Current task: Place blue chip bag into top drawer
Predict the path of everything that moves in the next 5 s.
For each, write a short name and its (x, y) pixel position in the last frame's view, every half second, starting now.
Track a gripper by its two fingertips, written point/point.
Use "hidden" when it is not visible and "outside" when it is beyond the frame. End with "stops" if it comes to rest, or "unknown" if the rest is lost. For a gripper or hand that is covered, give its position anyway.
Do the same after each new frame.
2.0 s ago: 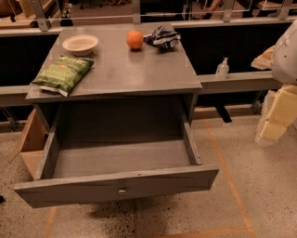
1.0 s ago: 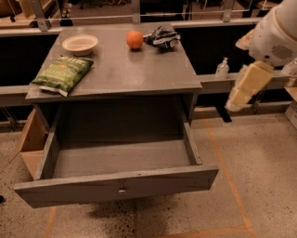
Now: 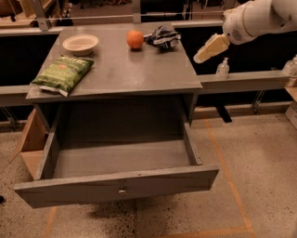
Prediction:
robot gripper: (196, 60)/(224, 14) (186, 55)/(221, 17) (182, 53)/(217, 17) (171, 48)/(203, 18) (167, 44)/(195, 20) (163, 43)/(187, 22) (155, 43)/(174, 25) (159, 41)/(169, 29) (162, 39)/(164, 34) (165, 35)/(167, 31) (165, 37)/(166, 33)

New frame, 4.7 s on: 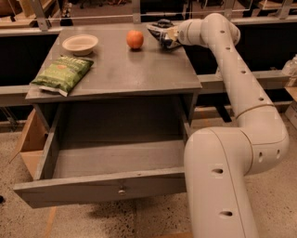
blue chip bag: (165, 34) (161, 42) (158, 47) (154, 51) (150, 54) (143, 56) (143, 66) (145, 82) (145, 104) (146, 126) (143, 131)
robot gripper: (167, 33)/(168, 30) (164, 39)/(165, 35) (162, 43)/(163, 40) (160, 45)/(161, 42) (157, 46)/(158, 43) (151, 48)/(152, 45) (152, 58)/(153, 54) (154, 74)/(156, 69) (154, 96)/(156, 92) (154, 118)/(156, 114) (149, 123)/(151, 119)

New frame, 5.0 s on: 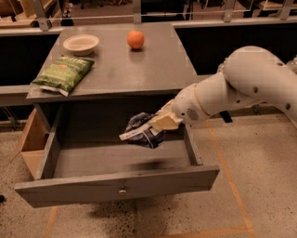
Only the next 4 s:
blue chip bag: (143, 131) (133, 123) (129, 125) (129, 132) (129, 138) stops
robot gripper: (149, 123)/(151, 119) (137, 117)/(139, 114) (130, 119)/(135, 108) (125, 124)/(135, 103) (121, 129)/(136, 98) (121, 126)/(133, 101) (128, 116)/(133, 105) (138, 101)/(140, 98) (150, 81)/(152, 78)

